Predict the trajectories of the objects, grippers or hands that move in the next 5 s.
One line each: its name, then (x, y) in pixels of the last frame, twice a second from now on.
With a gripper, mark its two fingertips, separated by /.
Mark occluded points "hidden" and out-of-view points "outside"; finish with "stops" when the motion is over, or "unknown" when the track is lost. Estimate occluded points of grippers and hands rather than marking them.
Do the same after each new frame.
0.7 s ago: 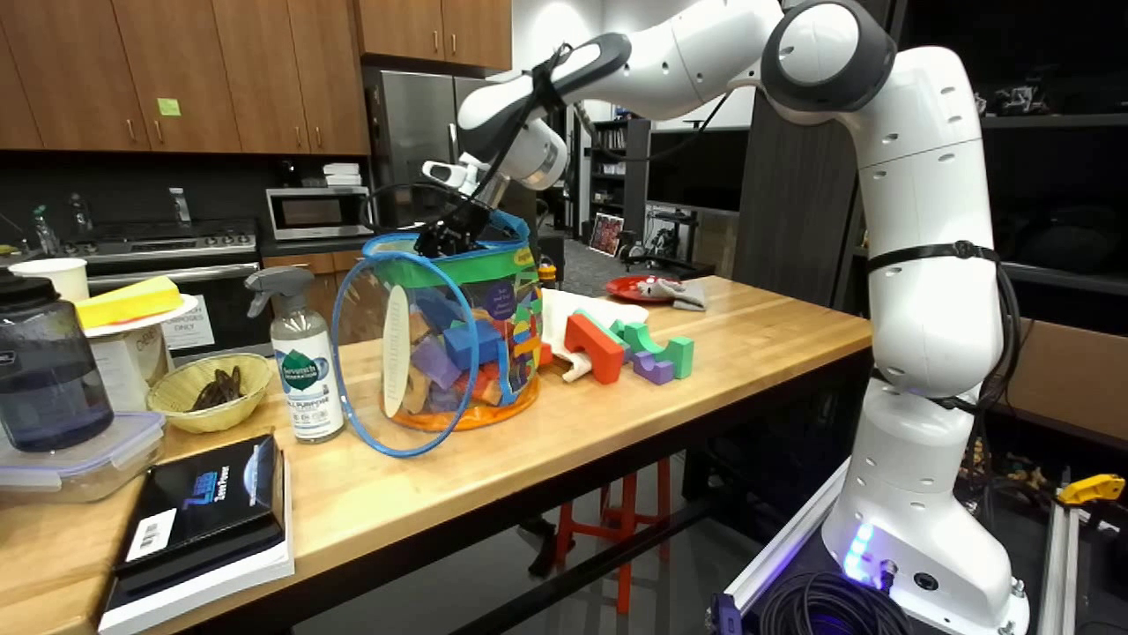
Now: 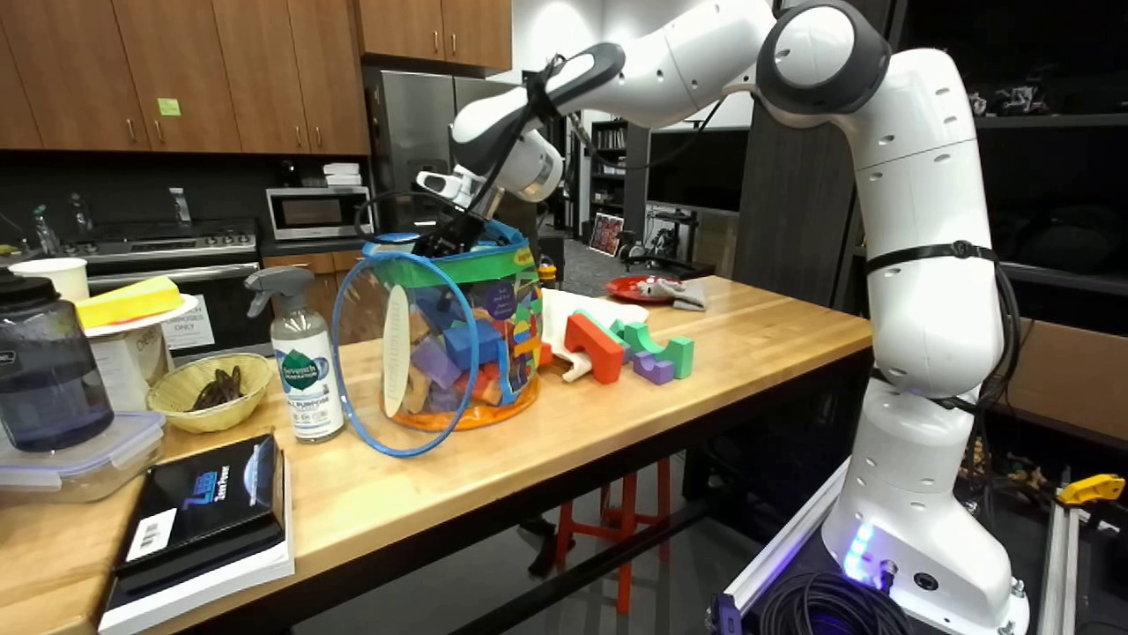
blue foam block: (426, 300) (426, 297) (425, 295) (437, 243) (450, 191) (468, 152) (508, 164) (545, 176) (577, 207) (608, 244) (641, 277)
gripper: (414, 293)/(441, 311) (420, 301)/(434, 311) (423, 296)/(437, 306) (417, 250)/(431, 261) (432, 183)/(443, 196) (460, 145)/(469, 158) (497, 161)/(504, 172) (545, 172)/(550, 182) (575, 210)/(577, 217) (604, 260)/(604, 266) (640, 279)/(639, 285)

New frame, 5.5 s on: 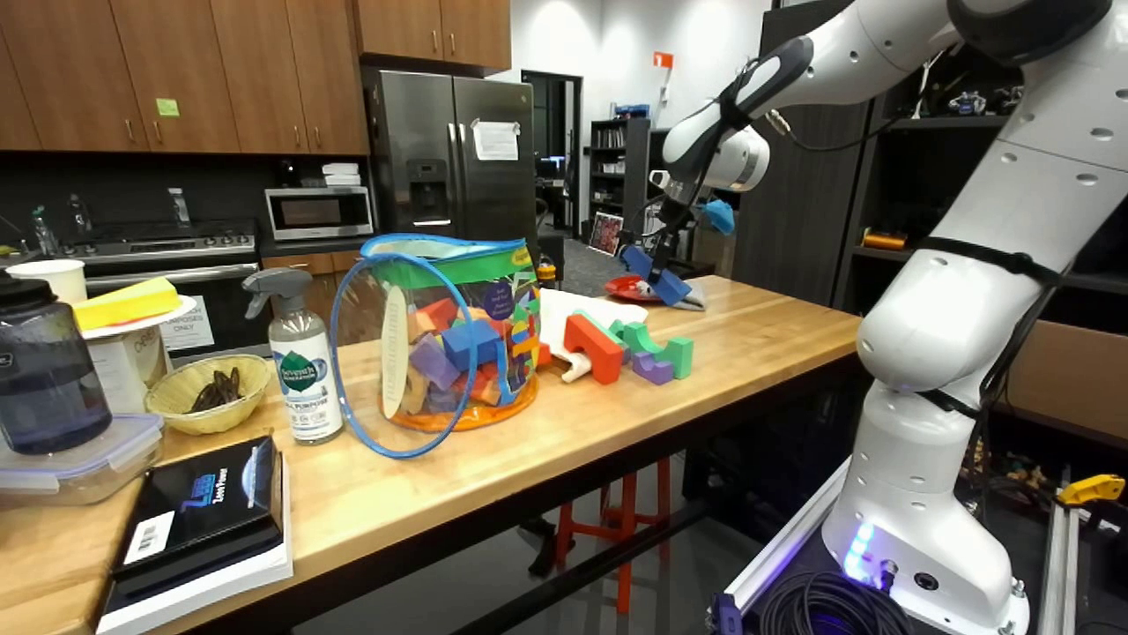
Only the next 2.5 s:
blue foam block: (654, 275) (650, 276) (646, 277) (643, 299) (640, 325) (643, 326)

